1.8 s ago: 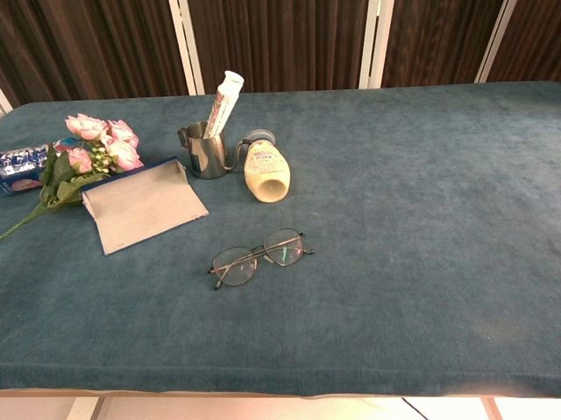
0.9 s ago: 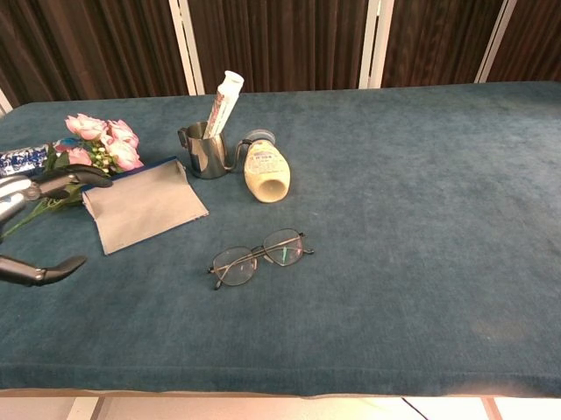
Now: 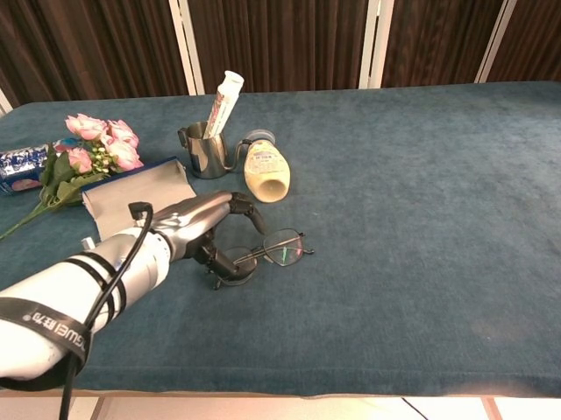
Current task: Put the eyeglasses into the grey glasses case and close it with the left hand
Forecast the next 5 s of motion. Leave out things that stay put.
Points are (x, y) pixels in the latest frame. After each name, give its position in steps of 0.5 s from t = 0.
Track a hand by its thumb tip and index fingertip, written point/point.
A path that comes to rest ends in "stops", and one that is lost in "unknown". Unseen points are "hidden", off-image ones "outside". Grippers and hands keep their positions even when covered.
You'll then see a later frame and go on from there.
wire-frame eyeglasses: (259, 257) (261, 260) (260, 275) (255, 281) (251, 282) (222, 241) (189, 210) (164, 188) (154, 185) (140, 186) (135, 188)
pink flower bouquet: (83, 162) (83, 162) (83, 162) (83, 162) (83, 162) (83, 162) (83, 162) (83, 162) (76, 160) (67, 164) (63, 166)
blue cookie package: (35, 165) (35, 165) (35, 165) (35, 165) (35, 165) (35, 165) (35, 165) (35, 165) (39, 160) (50, 152) (53, 150)
left robot hand: (252, 270)/(266, 233) (261, 270)/(266, 247) (261, 276)/(261, 266) (258, 275)/(253, 270) (253, 275)/(248, 270) (224, 236)/(218, 231) (190, 205)/(186, 200) (164, 183)/(161, 178) (152, 182)/(149, 177) (139, 183)/(137, 178) (131, 186)/(131, 180)

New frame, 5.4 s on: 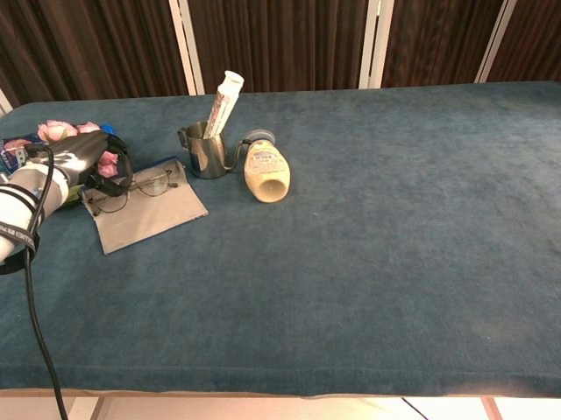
blue glasses case with grey lining: (143, 204) (143, 204) (143, 204) (143, 204) (143, 204) (143, 204) (143, 202) (139, 200) (135, 197) (134, 196) (133, 193)
left robot hand: (126, 188)/(129, 181) (147, 197)/(147, 186) (173, 207)/(169, 192) (171, 224)/(167, 202) (171, 236)/(165, 210) (167, 237)/(160, 211) (162, 237)/(158, 211) (151, 236)/(154, 213) (143, 225)/(146, 207) (138, 208)/(142, 185) (135, 195)/(139, 171)

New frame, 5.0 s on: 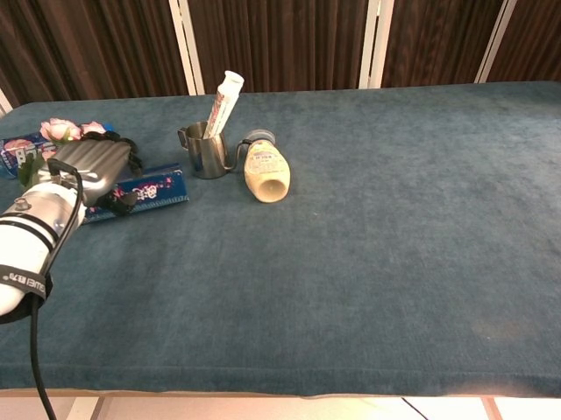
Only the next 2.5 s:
blue glasses case with grey lining: (133, 193) (132, 185) (133, 182) (132, 186) stops
left robot hand: (135, 196)/(139, 172) (129, 177)/(132, 153) (133, 173)/(135, 151) (132, 171)/(137, 145) (141, 164)/(147, 122) (42, 206)/(71, 131)

